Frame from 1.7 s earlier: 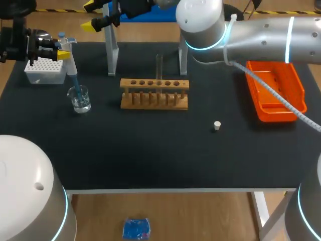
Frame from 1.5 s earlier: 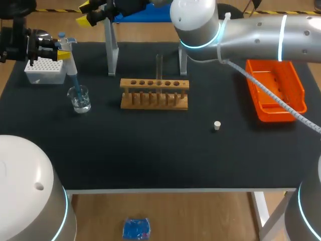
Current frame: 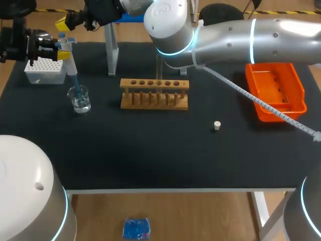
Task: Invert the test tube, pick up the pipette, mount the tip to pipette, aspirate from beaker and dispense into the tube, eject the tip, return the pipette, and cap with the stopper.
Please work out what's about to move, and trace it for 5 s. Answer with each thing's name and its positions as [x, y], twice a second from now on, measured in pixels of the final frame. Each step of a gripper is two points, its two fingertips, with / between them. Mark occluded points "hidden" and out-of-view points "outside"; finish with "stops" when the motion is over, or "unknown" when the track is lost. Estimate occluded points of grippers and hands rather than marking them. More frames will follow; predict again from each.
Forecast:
robot's right gripper: [56, 28]/[56, 28] [57, 31]/[57, 30] [57, 31]/[57, 31] [57, 35]/[57, 35] [58, 37]/[58, 37] [59, 41]/[59, 41] [57, 33]/[58, 32] [68, 17]/[70, 2] [120, 9]/outside [176, 31]/[173, 9] [184, 58]/[184, 38]

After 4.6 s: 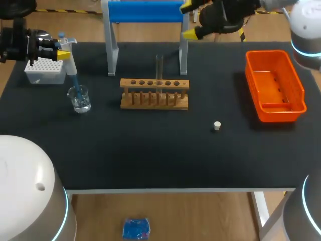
white and blue pipette: [69, 61] [69, 61] [69, 61] [69, 61] [69, 61] [69, 61] [70, 52] [69, 43] [69, 40] stops
robot's left gripper: [70, 48]/[70, 53] [70, 48]/[70, 53] [70, 48]/[70, 53] [70, 48]/[70, 53] [70, 48]/[70, 53] [70, 48]/[70, 53] [70, 38]/[70, 43] [71, 24]/[71, 29] stops
robot's right gripper: [182, 37]/[180, 15] [182, 61]/[182, 41] [182, 69]/[182, 50] [179, 66]/[178, 47] stops

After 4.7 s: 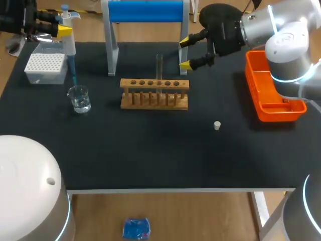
white and blue pipette: [69, 40] [72, 39] [103, 21] [133, 1] [155, 0] [159, 0] [162, 0] [162, 0] [162, 0] [162, 0] [160, 3]
robot's left gripper: [72, 24]/[72, 29] [75, 22]/[75, 28] outside/[106, 4] outside outside outside outside outside outside outside outside

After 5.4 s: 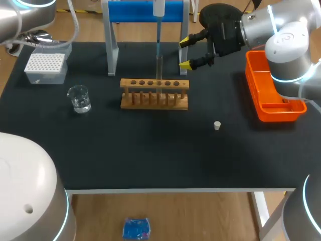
white and blue pipette: [159, 5] [159, 4] [161, 5] [161, 9] [159, 10] [158, 13] [157, 16] [156, 17] [156, 19] [156, 21] [155, 22]
robot's left gripper: outside outside outside outside outside outside outside outside/[160, 2] outside/[159, 3] stops

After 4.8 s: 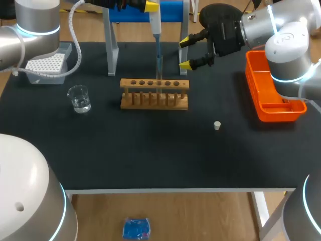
robot's right gripper: [178, 66]/[178, 47] [178, 66]/[178, 47] [178, 66]/[178, 47] [178, 66]/[178, 47] [178, 66]/[178, 47] [178, 66]/[178, 47] [178, 66]/[178, 47] [178, 66]/[178, 47] [183, 57]/[184, 39] [194, 18]/outside [197, 9]/outside

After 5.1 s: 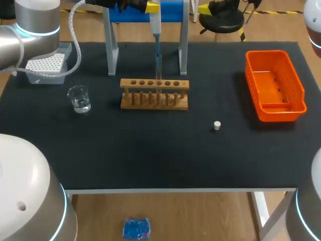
robot's right gripper: [197, 9]/outside outside outside outside outside outside outside outside outside outside outside

